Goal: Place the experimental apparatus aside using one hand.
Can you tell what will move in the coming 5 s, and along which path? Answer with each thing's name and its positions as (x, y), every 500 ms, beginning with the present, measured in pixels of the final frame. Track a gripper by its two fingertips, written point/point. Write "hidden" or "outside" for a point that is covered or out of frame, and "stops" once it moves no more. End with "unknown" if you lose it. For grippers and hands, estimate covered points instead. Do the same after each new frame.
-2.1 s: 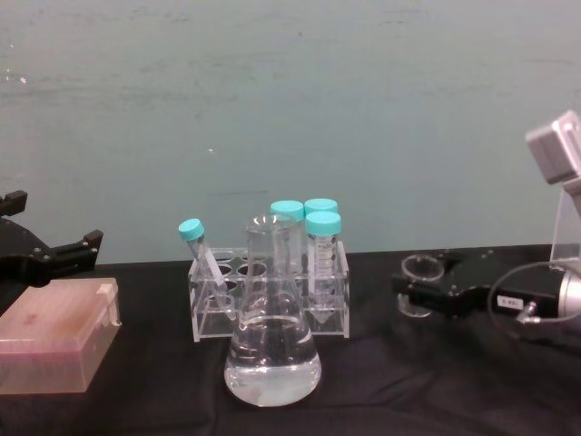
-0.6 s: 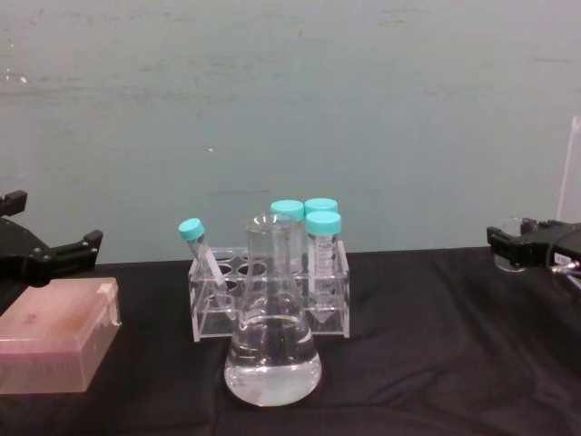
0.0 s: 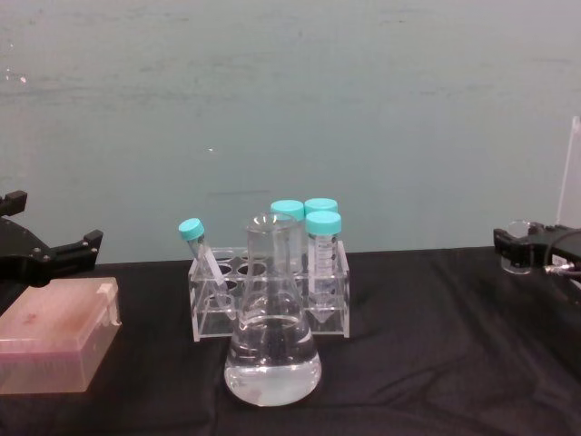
small glass beaker: (520, 247) (530, 251) (535, 254) (536, 254) (532, 254) (531, 254) (529, 261) (526, 270) stops
right gripper: (497, 237)/(532, 230) (507, 240)/(543, 234) (512, 244)/(548, 237) (513, 244)/(549, 238) (508, 244)/(544, 237) (507, 244)/(543, 237) (502, 245)/(548, 236) (495, 246)/(555, 235) (493, 246)/(557, 234) (486, 231)/(551, 216) (471, 204)/(533, 186)

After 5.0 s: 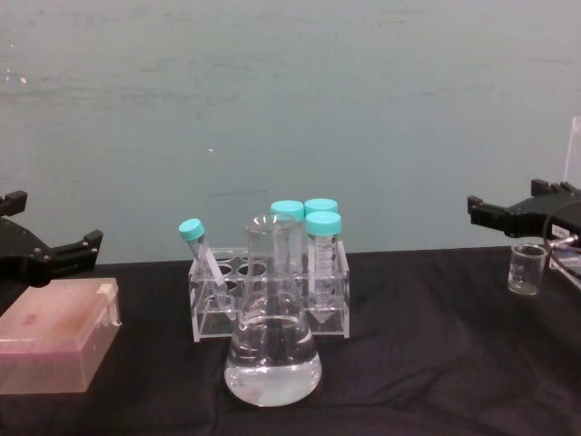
right gripper: (472, 204)/(535, 187) (450, 196)/(510, 177) (420, 213)/(472, 186) (397, 239)/(437, 205) (376, 253)/(409, 213) (346, 257)/(376, 216) (318, 257)/(349, 217) (289, 255)/(320, 217) (265, 252)/(300, 214) (251, 258)/(285, 221) (243, 259)/(277, 221)

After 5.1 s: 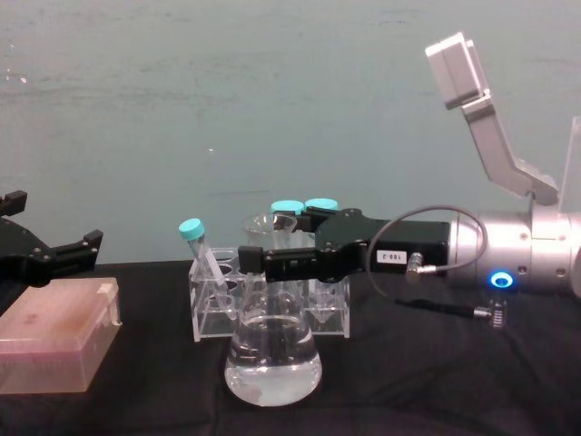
conical flask with clear liquid: (271, 322) (271, 322) (271, 322) (272, 321) (273, 320) (277, 319) (289, 315) (316, 305) (362, 287) (424, 271) (482, 264)
right gripper: (241, 259)/(276, 222) (236, 261)/(271, 224) (234, 263)/(268, 224) (235, 260)/(267, 226) (241, 254)/(261, 231) (245, 253)/(265, 231) (257, 250)/(278, 228) (285, 237)/(307, 218) (336, 218)/(359, 201) (401, 202)/(425, 189) (460, 197)/(487, 187)

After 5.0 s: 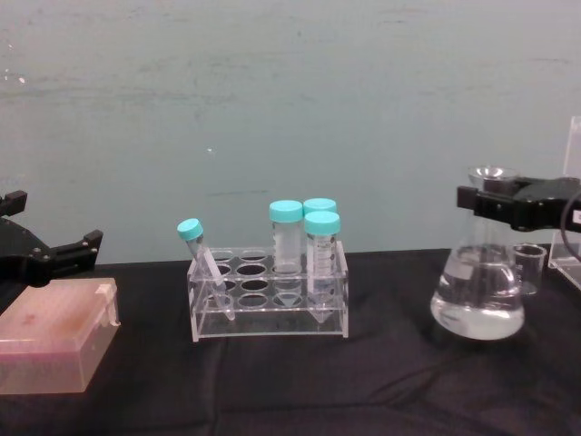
conical flask with clear liquid: (482, 264) (516, 267) (529, 264) (536, 263) (541, 266) (545, 269) stops
right gripper: (460, 197)/(487, 187) (495, 201)/(524, 192) (509, 200)/(538, 191) (515, 200)/(544, 191) (519, 202)/(548, 194) (523, 205)/(552, 197) (523, 204)/(552, 197) (519, 206)/(552, 197) (514, 209)/(558, 198) (509, 212)/(563, 198) (511, 210)/(564, 196)

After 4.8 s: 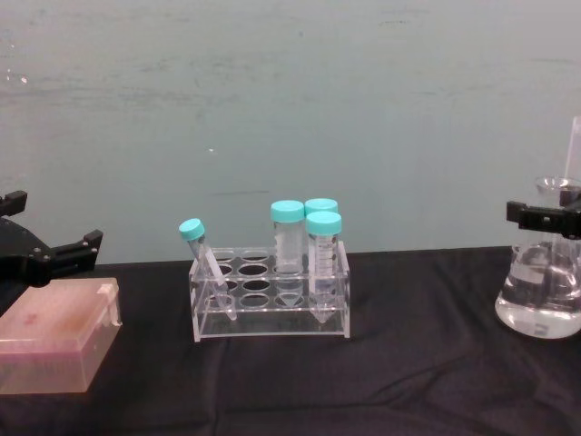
right gripper: (509, 211)/(563, 198) (513, 208)/(566, 193) (519, 201)/(575, 186) (522, 184)/(578, 169) (525, 168)/(579, 152) (506, 144)/(566, 125) (474, 146)/(532, 125) (475, 185)/(532, 163) (519, 236)/(572, 217) (556, 260)/(579, 242) (557, 261)/(579, 243)

